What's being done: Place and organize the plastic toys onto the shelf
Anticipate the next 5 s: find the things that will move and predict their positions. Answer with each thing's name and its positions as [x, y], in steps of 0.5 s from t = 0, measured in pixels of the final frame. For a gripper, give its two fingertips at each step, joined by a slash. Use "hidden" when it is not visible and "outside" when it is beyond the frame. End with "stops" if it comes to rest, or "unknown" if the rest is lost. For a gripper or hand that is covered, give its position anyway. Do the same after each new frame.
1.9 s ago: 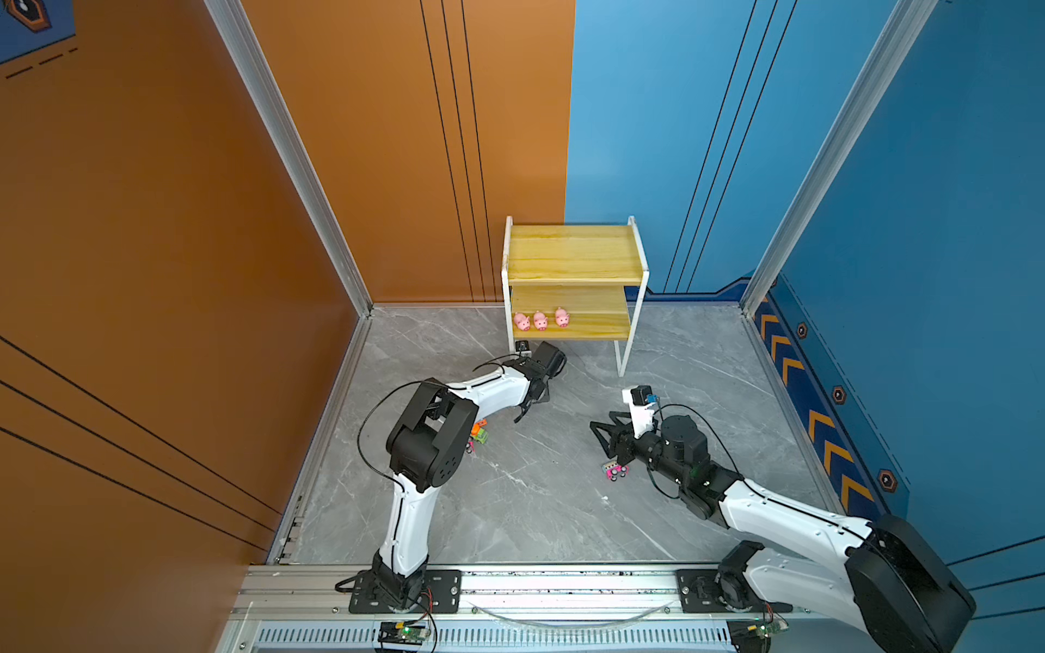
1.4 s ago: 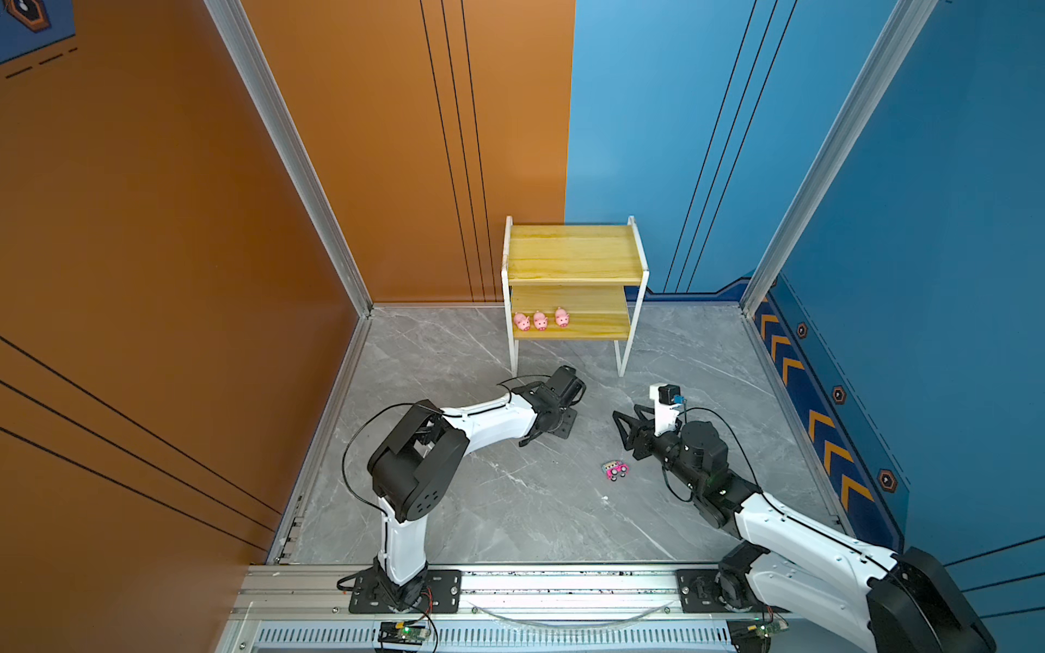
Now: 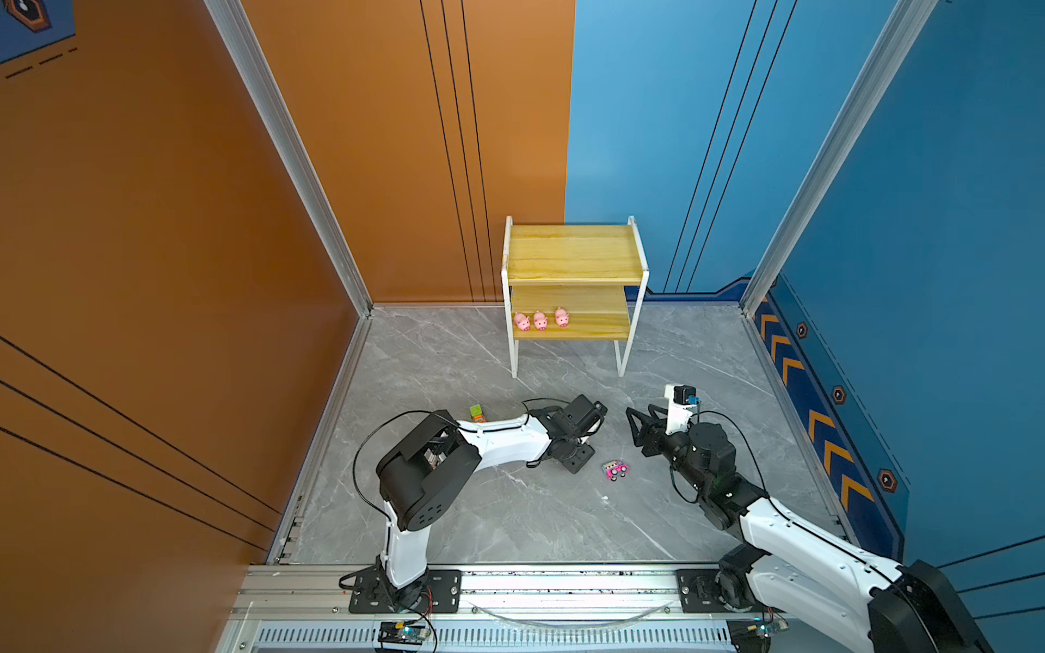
robot's left gripper: [566, 440]/[584, 457] [558, 434]/[576, 450] [549, 427]/[568, 441] [548, 415]/[567, 427] [536, 421]/[560, 437] [487, 379]/[526, 391] [471, 378]/[509, 386] stops
robot's right gripper: [628, 410]/[648, 407] [628, 411]/[648, 408] [627, 412]/[647, 409] [619, 420]/[638, 416] [606, 431]/[626, 426] [581, 430]/[604, 422] [568, 436]/[591, 427] [567, 429]/[589, 422] [570, 429]/[589, 423] stops

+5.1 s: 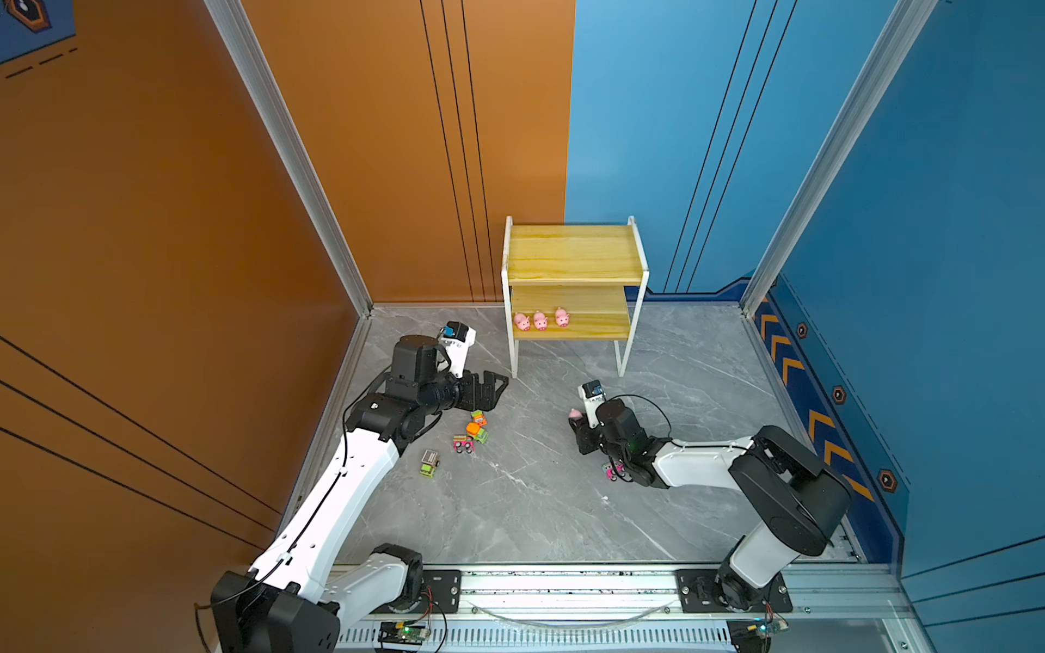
pink toy pig: [575, 416] [555, 434] [545, 434] [547, 437] [547, 438] [547, 435] [547, 434] [547, 434] [547, 434] [548, 417] [560, 372]
robot's right gripper: [571, 421]/[580, 417] [551, 440]/[560, 434] [537, 444]/[553, 431] [544, 450]/[561, 436] [543, 447]/[559, 433] [543, 441]/[555, 430] [541, 439]/[553, 429] [542, 439]/[553, 431] [544, 441]/[553, 433] [547, 428]/[553, 423] [555, 365]/[563, 362]

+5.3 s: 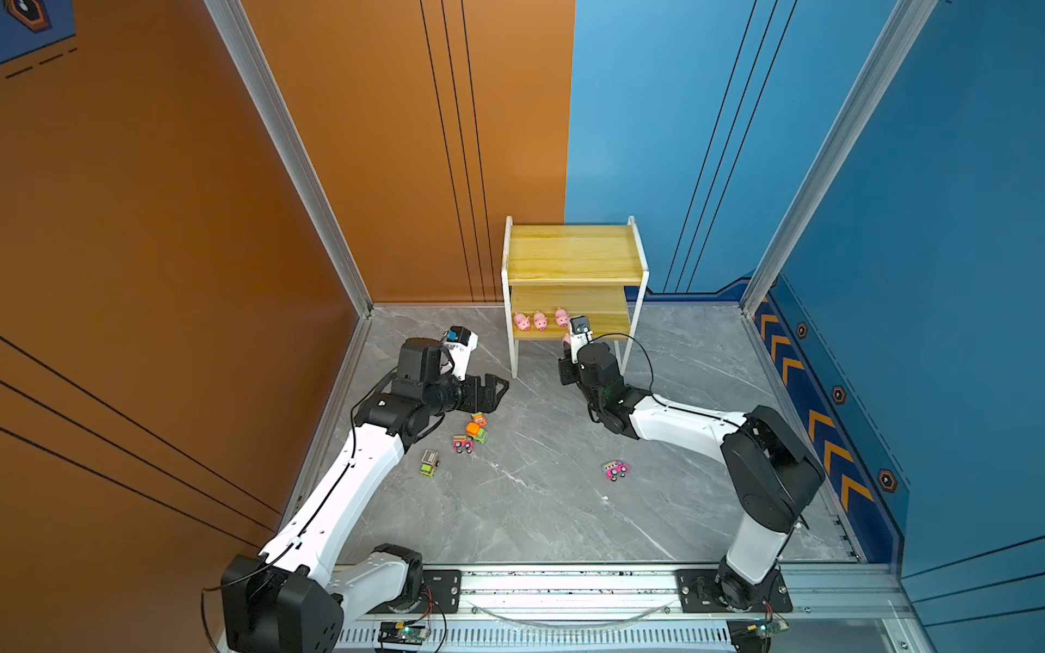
pink toy pig: [568, 341] [578, 336] [584, 328] [586, 319] stops
robot's left gripper: [473, 380]/[507, 385] [475, 380]/[509, 386] [475, 380]/[509, 386] [475, 380]/[509, 386] [475, 380]/[509, 386] [475, 380]/[509, 386] [475, 380]/[509, 386] [474, 379]/[509, 385] [464, 380]/[500, 382] [460, 394]/[497, 395] [429, 403]/[466, 392]
robot's right gripper: [565, 344]/[573, 342] [580, 331]/[589, 330] [587, 322]/[595, 322] [586, 317]/[595, 317] [582, 312]/[591, 312] [577, 314]/[593, 315] [576, 312]/[598, 312] [574, 335]/[600, 332] [569, 384]/[594, 374] [581, 425]/[604, 414] [545, 428]/[567, 418]

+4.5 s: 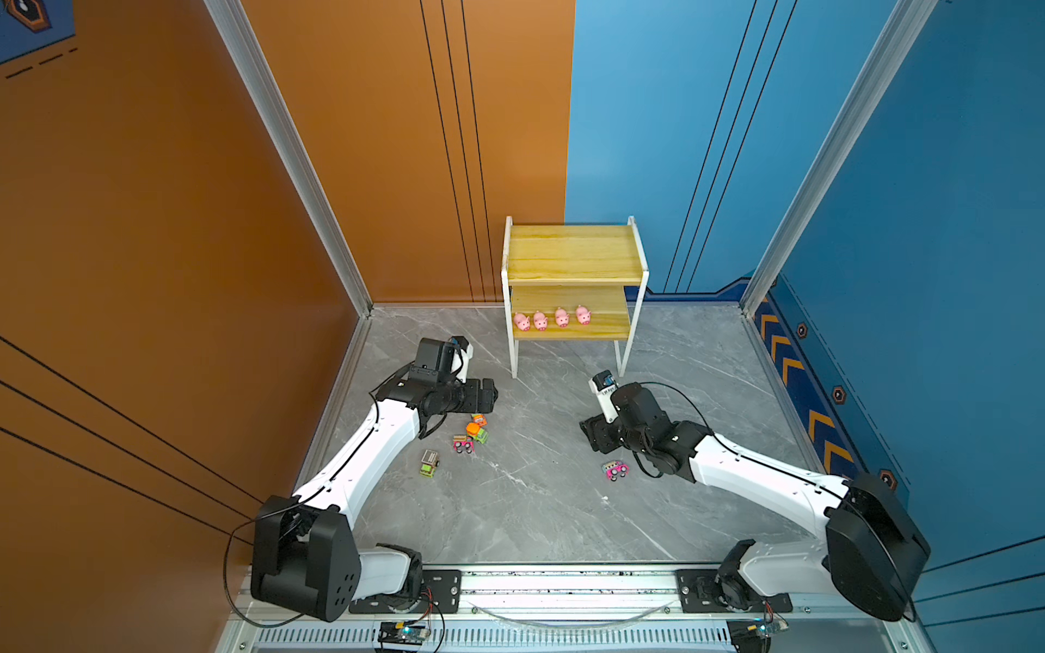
green and orange toy truck: [477, 415] [477, 415] hidden hidden hidden hidden hidden [529, 433] stops
robot's left gripper: [460, 394]/[497, 395] [429, 404]/[465, 392] [413, 428]/[439, 402] [412, 419]/[432, 390] stops
robot's right gripper: [581, 425]/[604, 414] [545, 428]/[567, 418] [480, 417]/[503, 406] [468, 415]/[488, 406] [473, 411]/[489, 404] [475, 413]/[486, 409] [511, 431]/[520, 425] [527, 445]/[537, 435] [524, 438]/[540, 426] stops

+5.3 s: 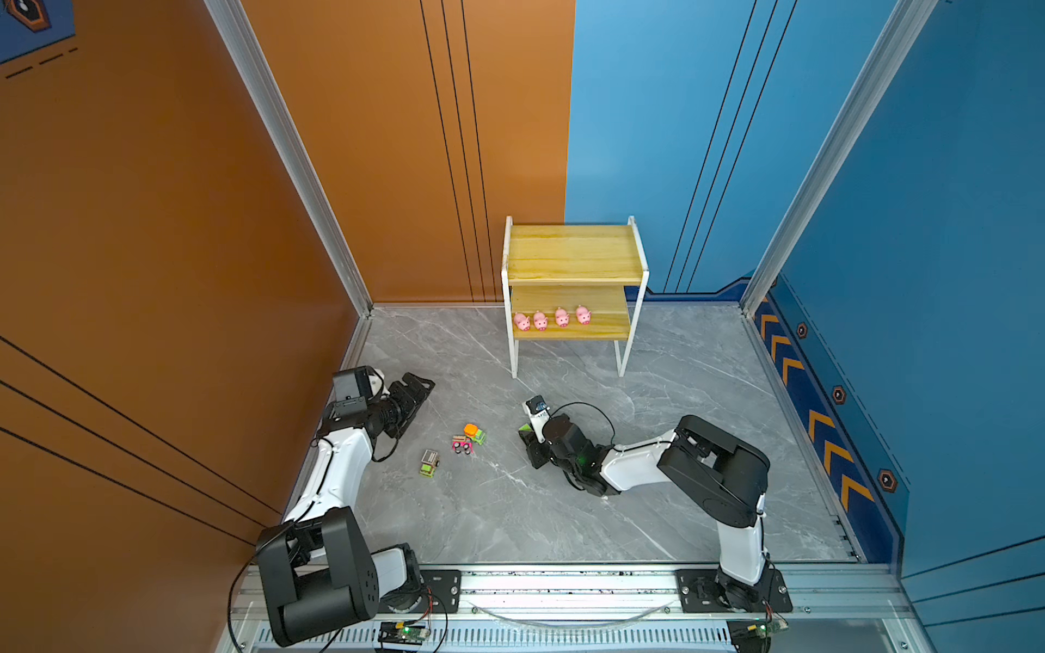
green and orange toy truck: [527, 431] [527, 433] [529, 433] [542, 363] [574, 300] [603, 268] [621, 250] stops
robot's left gripper: [415, 412]/[433, 384] [416, 414]/[434, 385] [416, 414]/[434, 385] [415, 409]/[433, 381] [432, 363]/[462, 347] [454, 364]/[489, 361] [468, 365]/[502, 369] stops
robot's right gripper: [520, 433]/[530, 427] [520, 437]/[532, 430] [523, 437]/[531, 431] [526, 376]/[535, 371] [601, 271]/[613, 269] [611, 254]/[623, 253] [615, 248]/[626, 247] [617, 250]/[628, 248] [618, 247]/[631, 246] [615, 246]/[634, 244] [618, 235]/[651, 232]

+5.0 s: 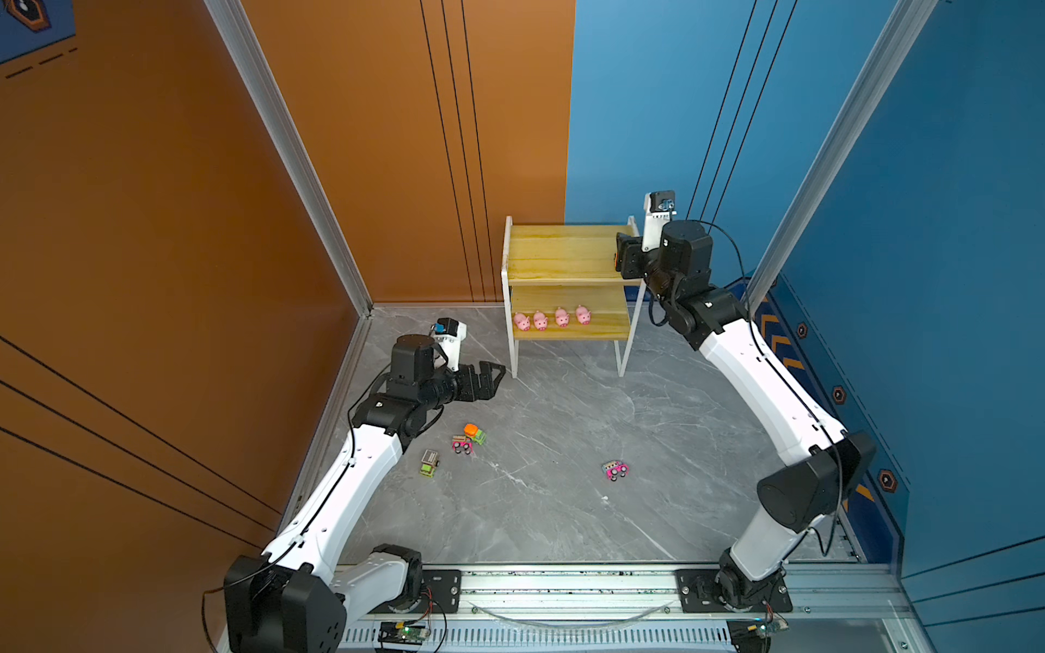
pink toy car: [616, 470] [616, 470] [616, 470] hidden hidden hidden hidden hidden hidden hidden [544, 462]
robot's right gripper: [619, 235]/[651, 232] [622, 367]/[651, 361] [610, 462]/[638, 450] [597, 474]/[623, 461] [603, 476]/[626, 463] [601, 472]/[616, 463] [576, 441]/[592, 432] [543, 432]/[558, 424] [535, 442]/[551, 434] [531, 465]/[556, 450] [536, 444]/[557, 425]

